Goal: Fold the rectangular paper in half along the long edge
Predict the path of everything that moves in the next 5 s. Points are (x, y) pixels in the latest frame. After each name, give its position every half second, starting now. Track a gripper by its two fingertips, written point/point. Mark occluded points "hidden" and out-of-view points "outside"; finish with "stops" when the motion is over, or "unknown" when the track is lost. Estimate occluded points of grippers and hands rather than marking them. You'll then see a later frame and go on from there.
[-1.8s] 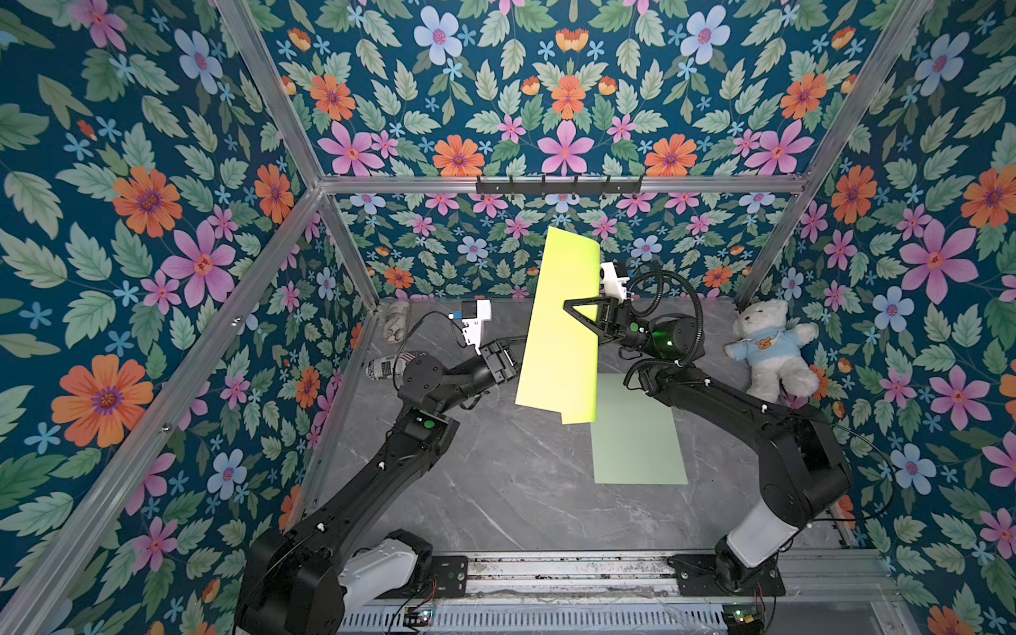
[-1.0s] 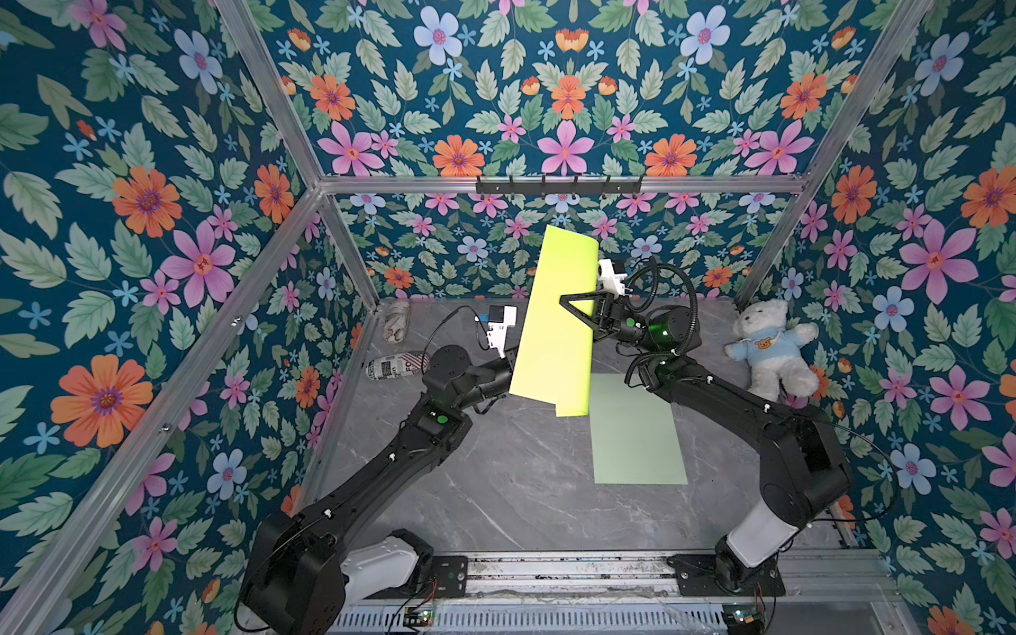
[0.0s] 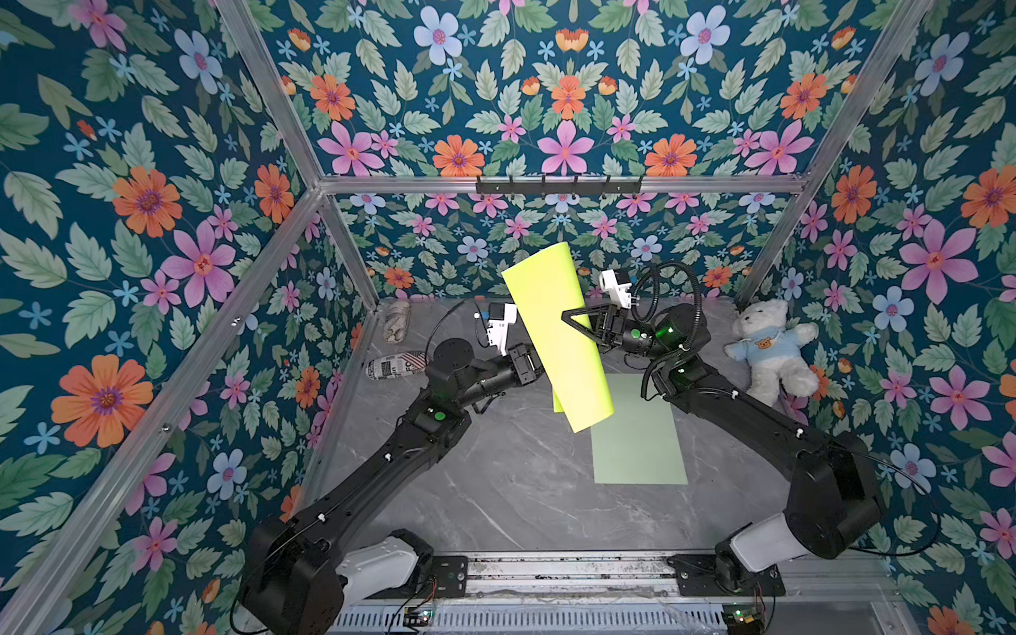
robot's right gripper: (563, 315)/(559, 322) (563, 321)/(561, 327) (564, 317)/(563, 322) (558, 317)/(559, 323) (554, 331)/(559, 336) (550, 339)/(556, 342) (559, 333)/(562, 336) (569, 327)/(570, 331) stops

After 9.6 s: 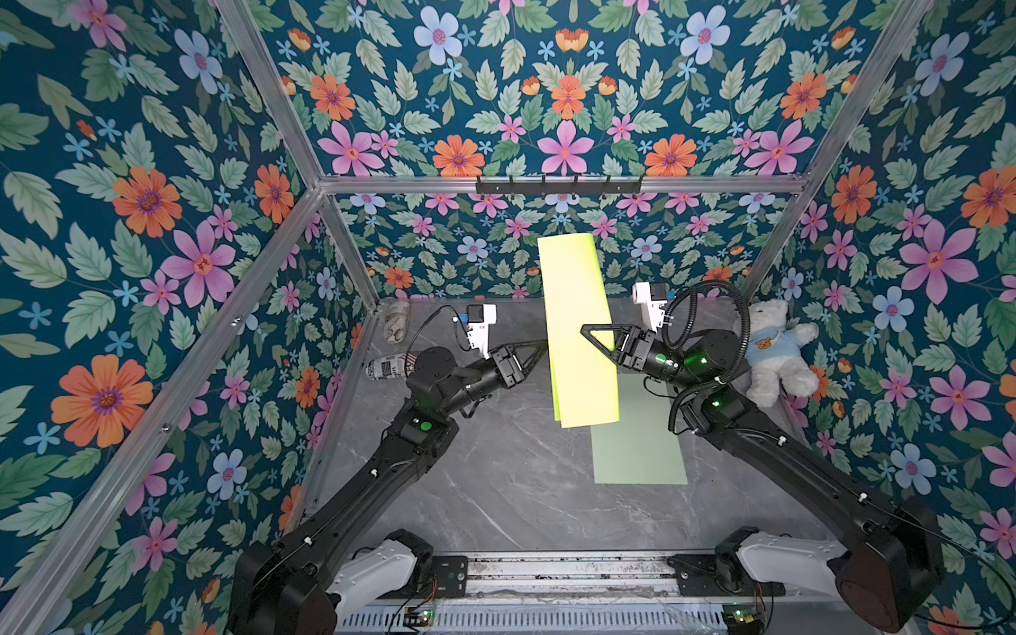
robot's left gripper: (543, 344)/(548, 343) (543, 318)/(544, 320) (541, 319)/(543, 321) (539, 321)/(544, 323) (542, 321)/(546, 322) (546, 324)/(546, 324) (547, 324)/(549, 325) (549, 325)/(549, 325) (553, 332)/(553, 332) stops

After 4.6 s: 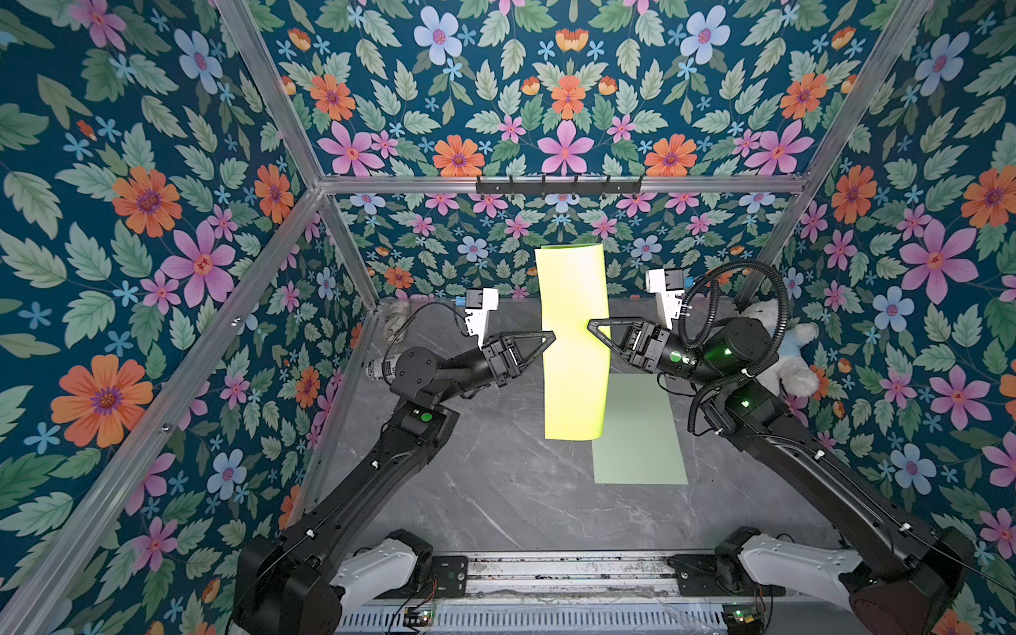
robot's right gripper: (590, 323)/(589, 322) (588, 324)/(588, 324) (591, 321)/(591, 321) (591, 320)/(591, 320) (589, 325)/(589, 324) (580, 332)/(580, 331) (575, 340)/(575, 339) (574, 341)/(574, 341) (565, 346)/(565, 346) (563, 344)/(563, 343) (580, 333)/(583, 329)

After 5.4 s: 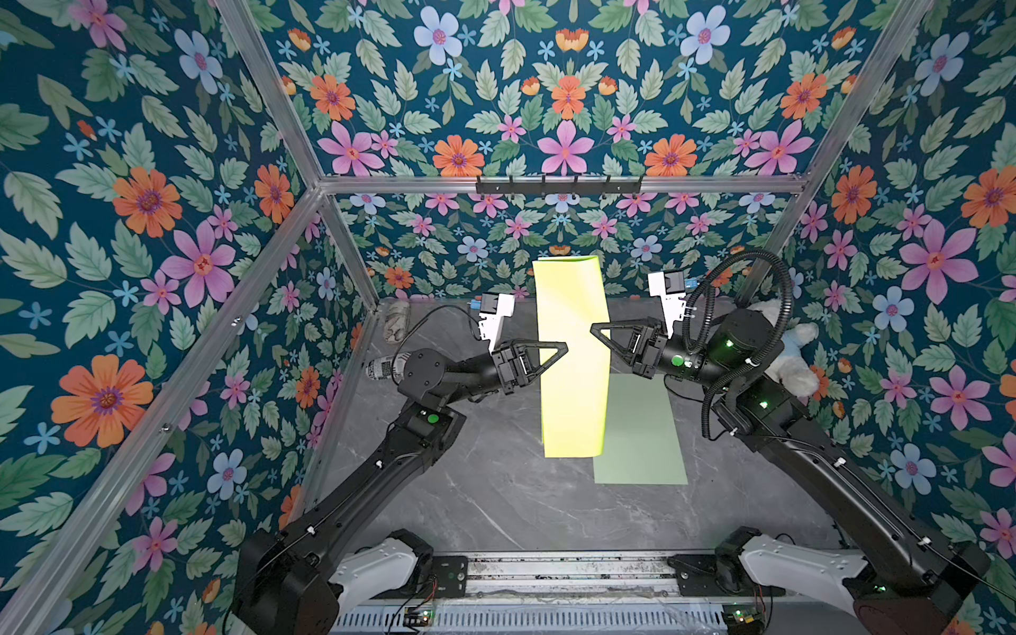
neon yellow-green paper: (573, 356) (573, 356) (579, 356) (581, 357) (583, 359) (583, 354) (587, 344) (589, 336) (588, 327) (588, 318) (587, 310)
robot's left gripper: (566, 346)/(566, 346) (567, 346)/(567, 346) (572, 350)/(572, 350) (574, 352)/(574, 352) (576, 354)/(576, 354) (575, 347)/(575, 347) (580, 332)/(580, 332) (580, 330)/(580, 330) (579, 323)/(579, 323) (577, 315)/(577, 315) (577, 309)/(577, 309)
robot's right gripper: (592, 327)/(592, 327) (596, 316)/(597, 316) (604, 300)/(605, 295) (610, 284)/(610, 283) (611, 272)/(611, 272) (612, 285)/(612, 278) (595, 343)/(596, 340) (601, 351)/(601, 351) (606, 374)/(606, 372) (611, 391)/(611, 390) (620, 404)/(620, 402)

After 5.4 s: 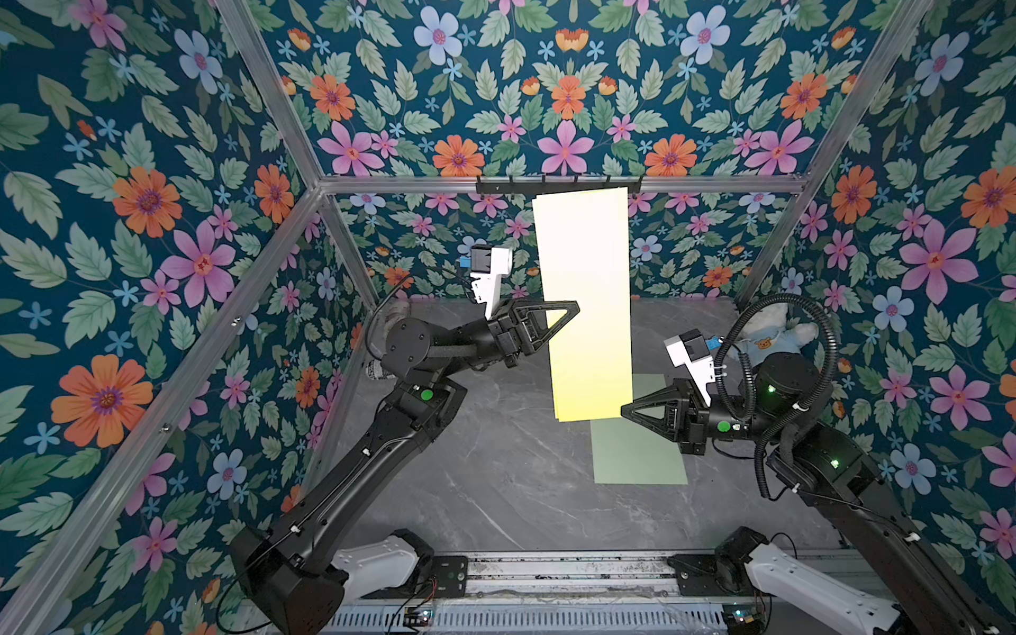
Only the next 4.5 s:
neon yellow-green paper: (586, 305) (586, 304) (586, 306) (586, 311) (587, 317) (590, 320) (593, 322) (595, 326) (598, 331) (601, 334)
robot's left gripper: (577, 305)/(577, 305) (579, 305)/(579, 305) (578, 307)/(578, 307) (578, 311)/(578, 311) (579, 315)/(579, 315) (582, 316)/(582, 316) (583, 319)/(583, 319) (586, 322)/(586, 322) (592, 329)/(592, 329) (593, 333)/(593, 333)
robot's right gripper: (622, 410)/(622, 410) (628, 401)/(628, 395) (629, 375)/(629, 374) (629, 358)/(630, 353) (630, 348)/(630, 341) (632, 339)/(631, 339) (629, 319)/(629, 317) (633, 307)/(632, 302) (630, 293)/(630, 292) (630, 271)/(629, 268)

